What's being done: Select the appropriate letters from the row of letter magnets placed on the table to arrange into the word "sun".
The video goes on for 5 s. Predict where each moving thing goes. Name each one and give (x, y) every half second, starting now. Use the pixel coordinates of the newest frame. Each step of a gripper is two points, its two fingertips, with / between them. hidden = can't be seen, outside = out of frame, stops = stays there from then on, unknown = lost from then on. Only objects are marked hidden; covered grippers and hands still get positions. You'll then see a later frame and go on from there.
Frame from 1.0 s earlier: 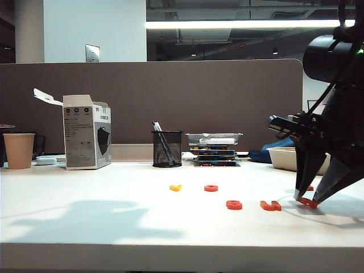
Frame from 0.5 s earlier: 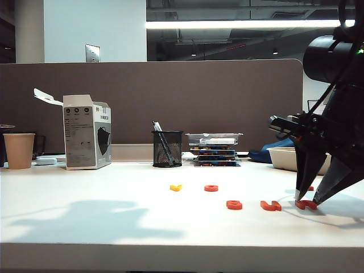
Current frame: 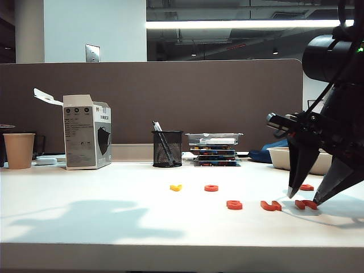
robot's right gripper: (293, 198)/(318, 206) (286, 174)/(309, 180) (293, 101)/(312, 102) outside outside outside outside outside outside outside outside

